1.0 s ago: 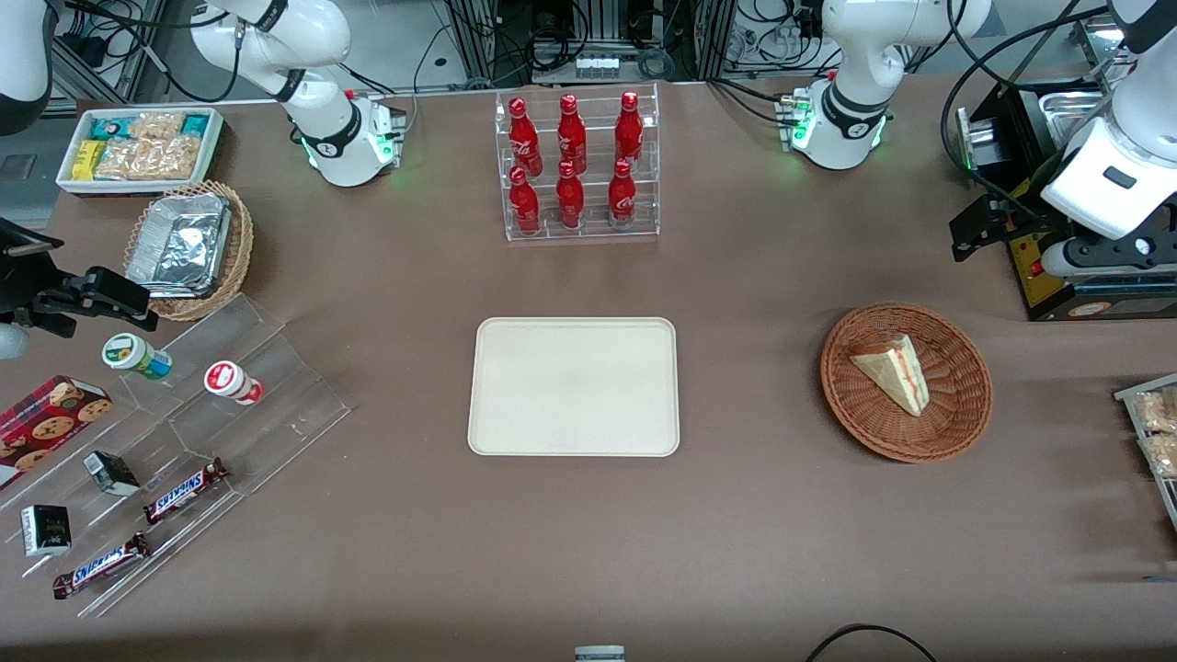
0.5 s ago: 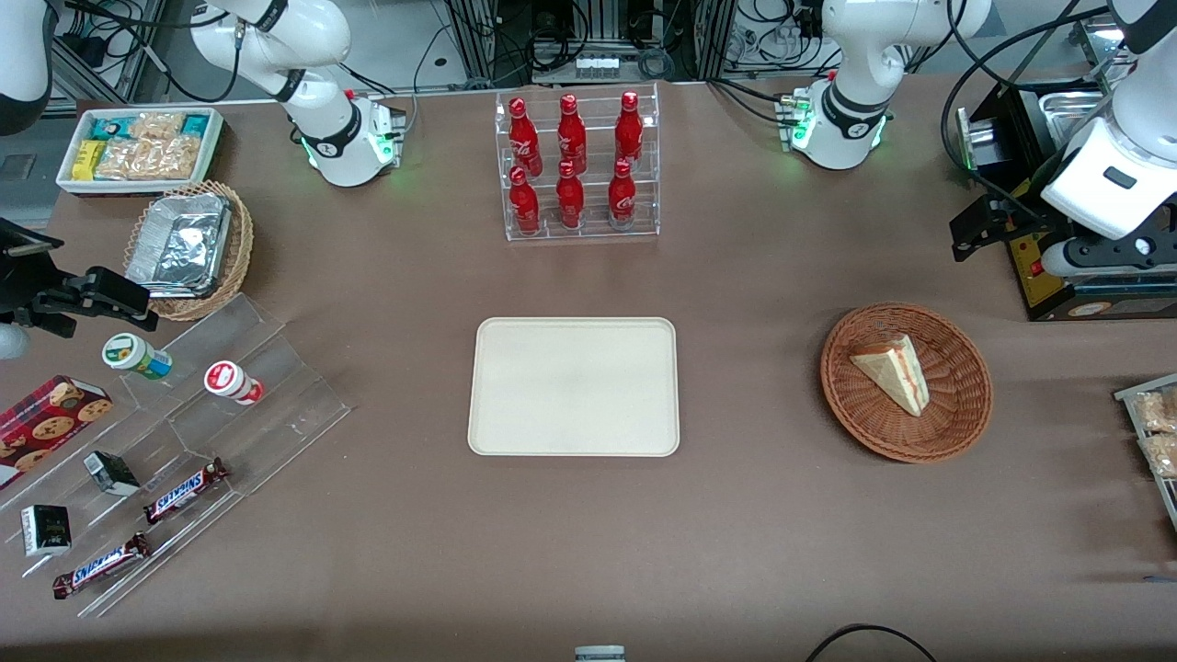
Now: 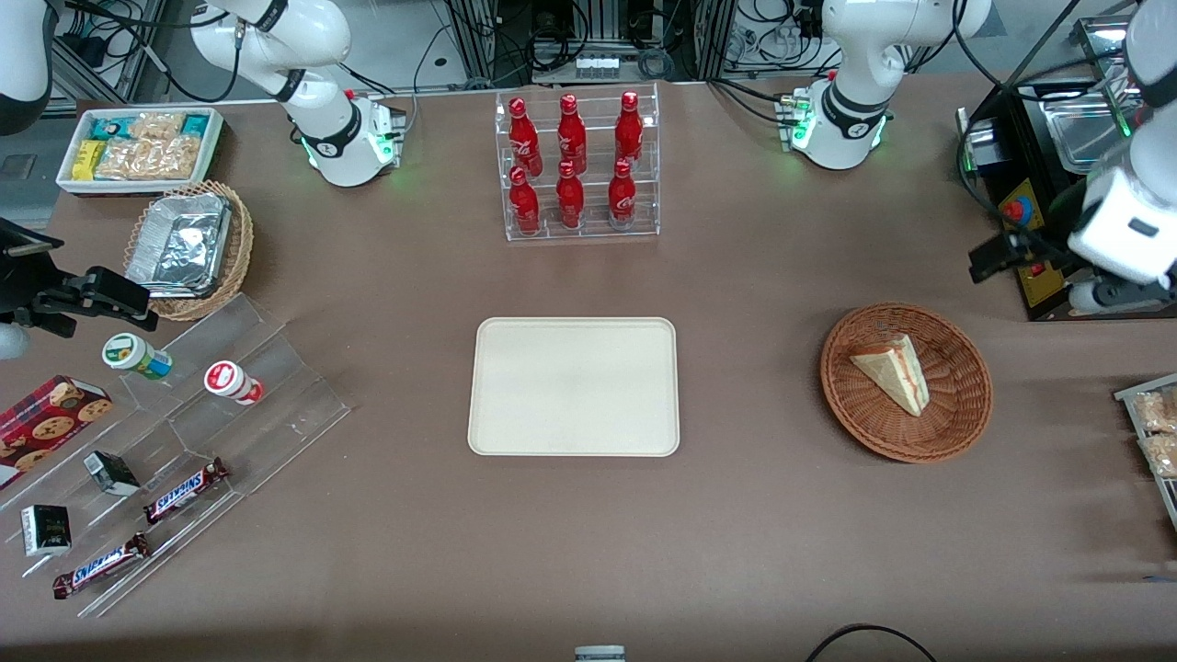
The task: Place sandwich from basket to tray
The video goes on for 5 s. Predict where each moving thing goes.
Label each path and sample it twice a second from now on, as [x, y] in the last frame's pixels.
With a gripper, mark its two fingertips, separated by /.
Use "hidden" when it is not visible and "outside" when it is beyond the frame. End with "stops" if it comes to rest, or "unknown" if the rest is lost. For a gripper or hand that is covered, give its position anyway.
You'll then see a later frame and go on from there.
triangular sandwich: [894, 373] [894, 373] [894, 373] [894, 373] [894, 373] [894, 373] [895, 370] [893, 366] [831, 375] [732, 373] hidden
gripper: [977, 276]/[1049, 263] [970, 338]/[1029, 316] [949, 377]/[994, 345] [933, 399]/[965, 360] [908, 403]/[933, 364] [893, 390]/[917, 352] [889, 380]/[904, 357] [897, 380]/[913, 362] [824, 385]/[844, 370] [698, 382]/[720, 374] [628, 372]/[650, 371]

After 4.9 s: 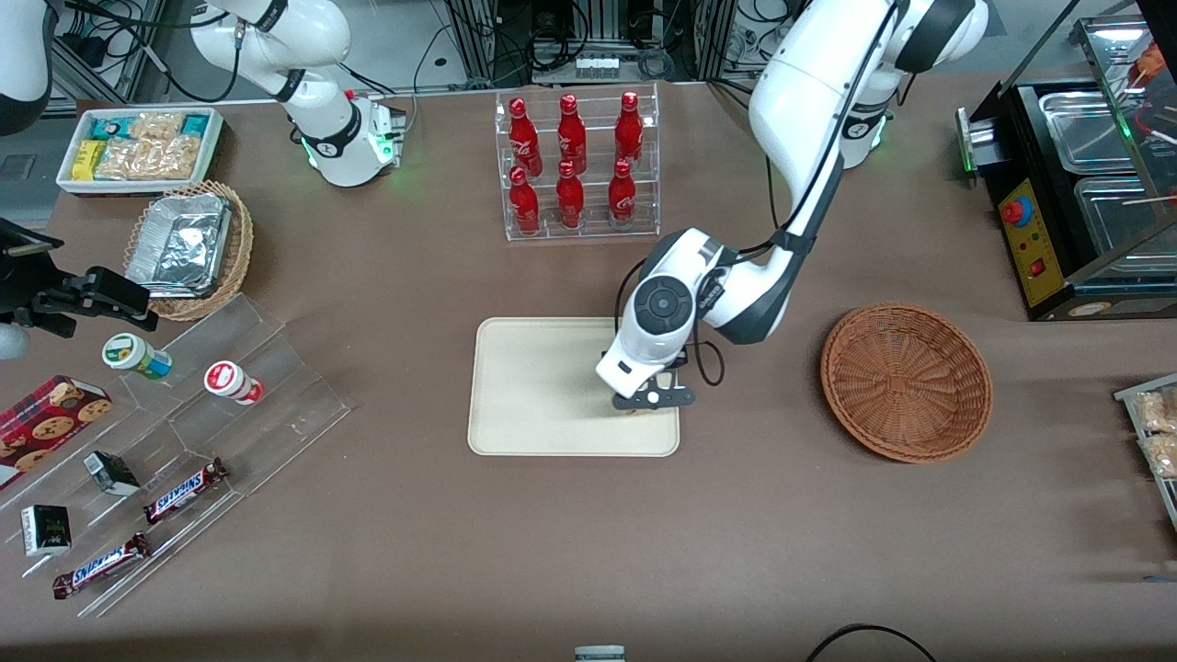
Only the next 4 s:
gripper: [631, 373]/[652, 371] [630, 375]/[653, 375] [626, 384]/[649, 383] [620, 388]/[659, 385] [692, 386]/[748, 373] [826, 382]/[882, 359] [941, 310]/[1005, 292] [946, 267]/[1022, 263] [950, 256]/[1028, 255]

